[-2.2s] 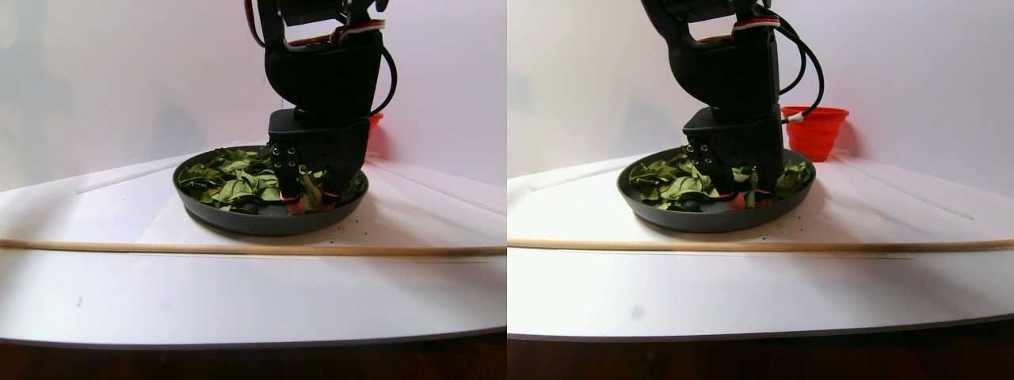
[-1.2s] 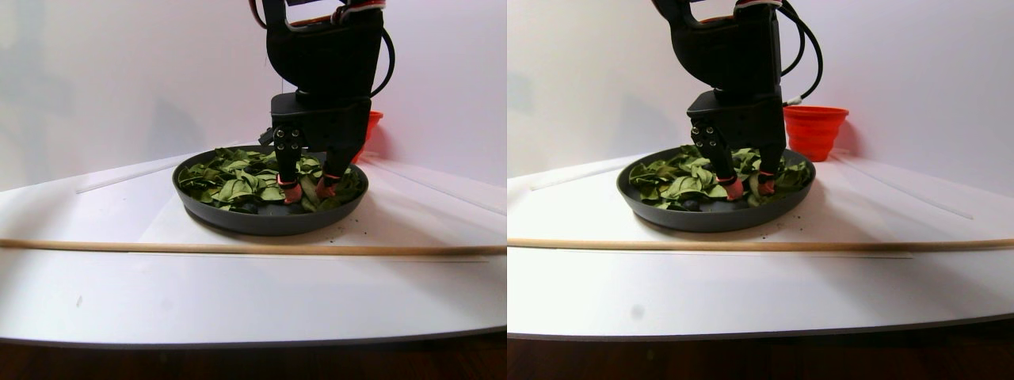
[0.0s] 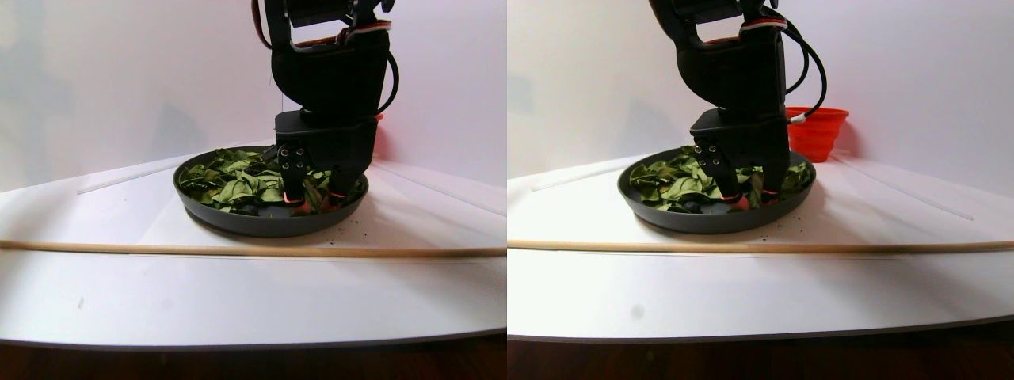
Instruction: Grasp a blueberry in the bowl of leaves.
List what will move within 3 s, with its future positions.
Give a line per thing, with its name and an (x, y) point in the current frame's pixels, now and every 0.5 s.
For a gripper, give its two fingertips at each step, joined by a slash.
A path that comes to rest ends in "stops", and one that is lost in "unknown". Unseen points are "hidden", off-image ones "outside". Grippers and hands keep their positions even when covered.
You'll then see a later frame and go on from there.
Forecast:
black robot gripper: (304, 214)/(330, 211) (305, 213)/(329, 210) (301, 202)/(320, 199) (293, 197)/(316, 194) (287, 202)/(317, 198) (288, 209)/(317, 205) (289, 216)/(317, 212)

